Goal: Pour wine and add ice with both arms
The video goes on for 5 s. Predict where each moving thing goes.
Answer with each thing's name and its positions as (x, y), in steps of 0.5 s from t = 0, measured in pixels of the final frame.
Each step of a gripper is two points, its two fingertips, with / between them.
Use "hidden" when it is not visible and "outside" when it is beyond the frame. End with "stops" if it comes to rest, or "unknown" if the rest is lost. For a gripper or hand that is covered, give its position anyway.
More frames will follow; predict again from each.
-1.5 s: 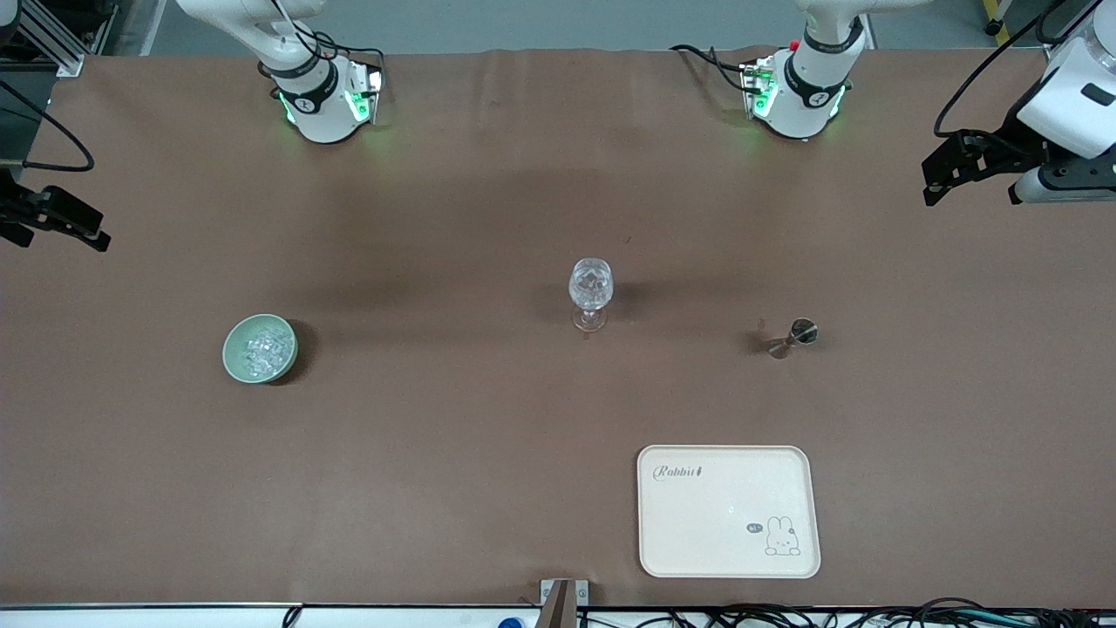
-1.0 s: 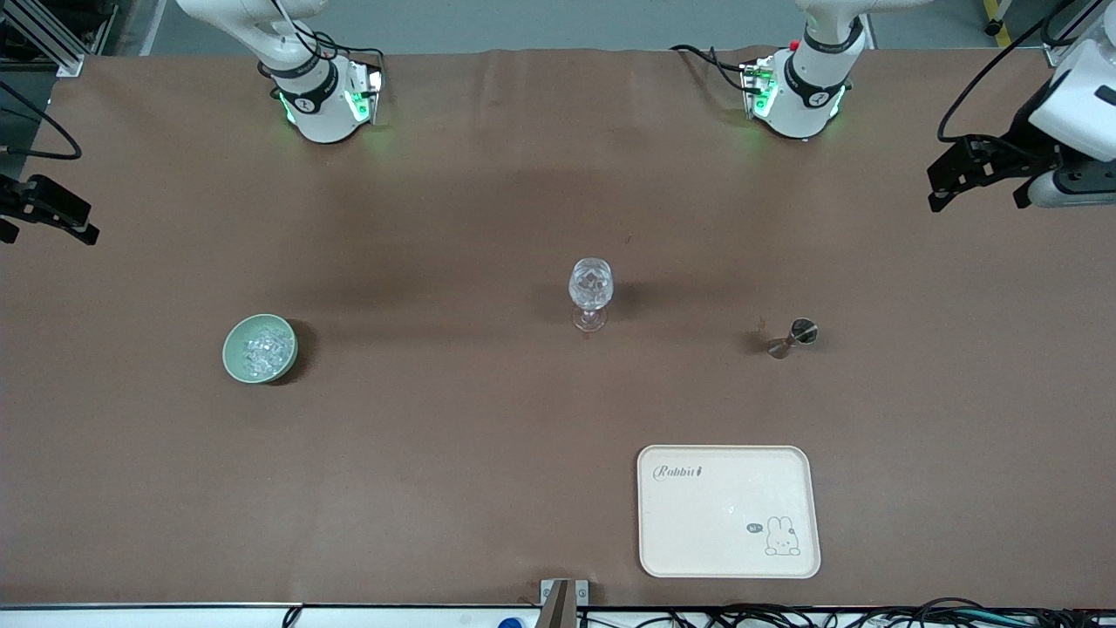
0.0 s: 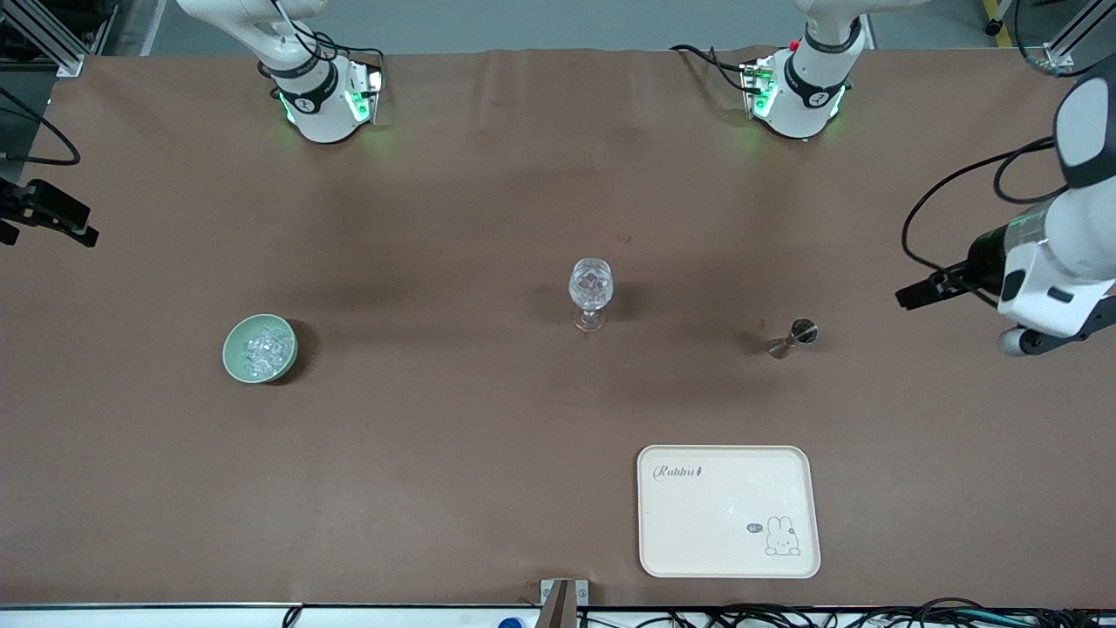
robot's left gripper: (902, 298)/(959, 276) (859, 340)/(889, 303) (836, 370)/(848, 327) (829, 381)/(836, 339) (819, 380)/(825, 341) (806, 372)/(813, 336) (794, 369)/(800, 335) (785, 363)/(791, 333) (780, 354)/(785, 331) (779, 346)/(781, 337) (764, 351)/(767, 341)
robot's right gripper: (18, 239)/(92, 241) (20, 240)/(93, 242) (41, 255)/(111, 256) (70, 286)/(136, 286) (88, 303)/(151, 304) (140, 330)/(195, 330) (176, 341)/(226, 341) (188, 347)/(237, 347) (204, 349)/(251, 349) (217, 345)/(262, 345) (233, 341)/(266, 341)

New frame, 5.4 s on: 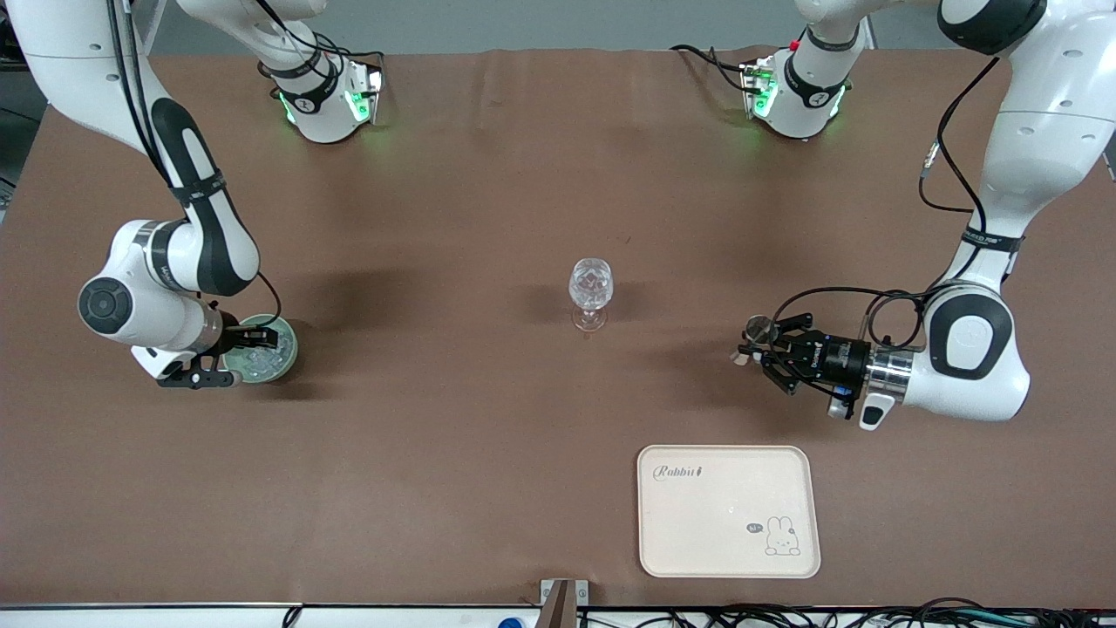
steel jigger: (752, 340) (688, 321) (632, 302) (621, 288) (613, 279) (611, 276) (609, 274) (607, 274) stops
clear ice cube: (269, 347) (269, 347) (262, 347) (197, 342) (145, 320) (126, 287) (120, 257) (122, 248) (122, 251) (108, 254) (89, 252)
robot's left gripper: (740, 347)/(743, 337) (677, 336)/(681, 325) (635, 313)/(639, 302) (630, 299)/(634, 288) (627, 293)/(631, 282) (634, 294)/(637, 283) (633, 292)/(636, 281) stops
robot's right gripper: (240, 343)/(271, 342) (246, 342)/(269, 342) (247, 347)/(260, 347) (186, 340)/(201, 341) (130, 312)/(148, 313) (118, 281)/(137, 280) (117, 246)/(136, 246) (118, 242)/(136, 241) (121, 245)/(139, 245) (105, 248)/(124, 248) (86, 247)/(106, 247)

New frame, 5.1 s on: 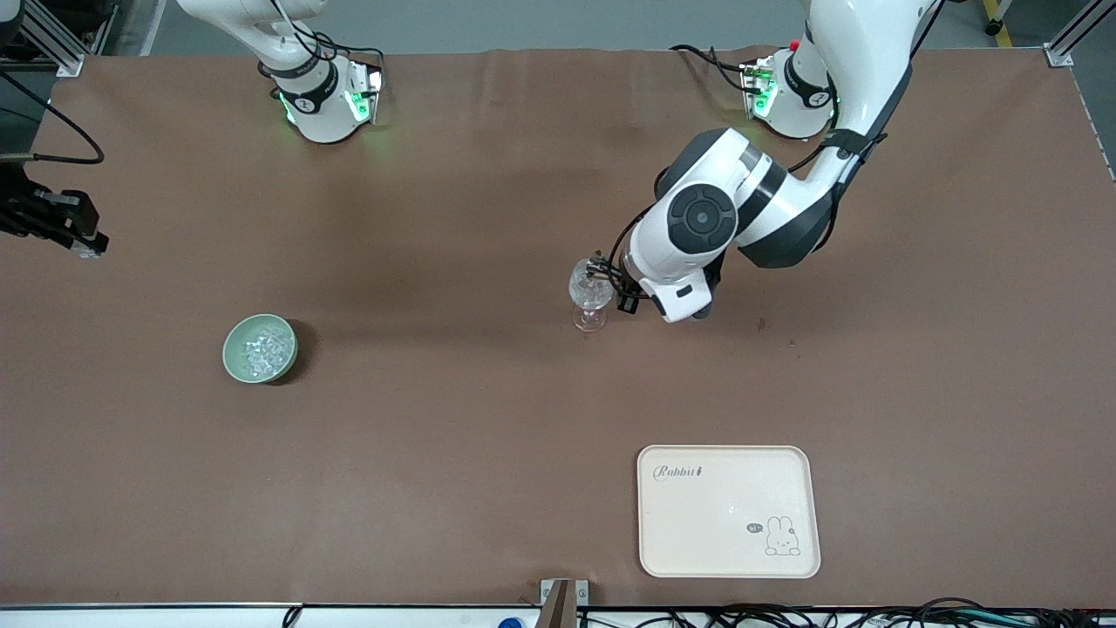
steel jigger: (600, 270) (624, 290) (685, 356) (738, 466) (768, 494) (774, 502) stops
clear ice cube: (85, 251) (87, 251) (122, 259) (233, 272) (436, 272) (561, 276) (593, 276) (600, 279) (595, 285) stops
robot's left gripper: (623, 285)/(626, 274) (638, 304)/(642, 292) (685, 369)/(686, 356) (729, 473)/(725, 461) (762, 503)/(756, 492) (769, 513)/(763, 503) (767, 515)/(760, 502) (783, 531)/(761, 492) (804, 532)/(782, 478) (824, 485)/(827, 433) (842, 447)/(869, 400)
robot's right gripper: (83, 246)/(103, 246) (85, 245)/(104, 245) (116, 253)/(135, 253) (236, 266)/(254, 269) (430, 266)/(446, 271) (544, 269)/(558, 275) (573, 265)/(588, 270) (583, 267)/(596, 273) (567, 262)/(607, 279) (477, 281)/(531, 302) (244, 307)/(305, 328)

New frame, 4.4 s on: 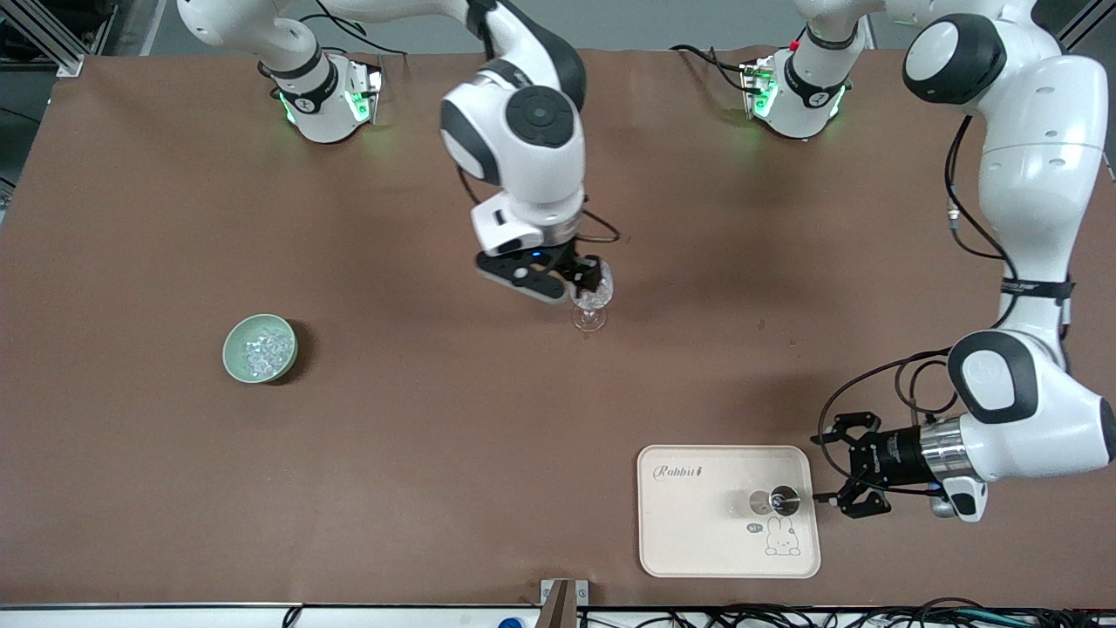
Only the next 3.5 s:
robot's left gripper: (817, 498)/(813, 444) (839, 459)/(857, 410) (838, 417)/(886, 383) (891, 373)/(960, 357) (916, 294)/(997, 286) (933, 212)/(1013, 209) (937, 193)/(1017, 190) (934, 195)/(1014, 192)
robot's right gripper: (523, 273)/(575, 293) (301, 305)/(362, 326) (134, 297)/(196, 315) (54, 285)/(117, 296) (18, 257)/(86, 264) outside/(54, 217) outside/(67, 189) (1, 188)/(77, 191)

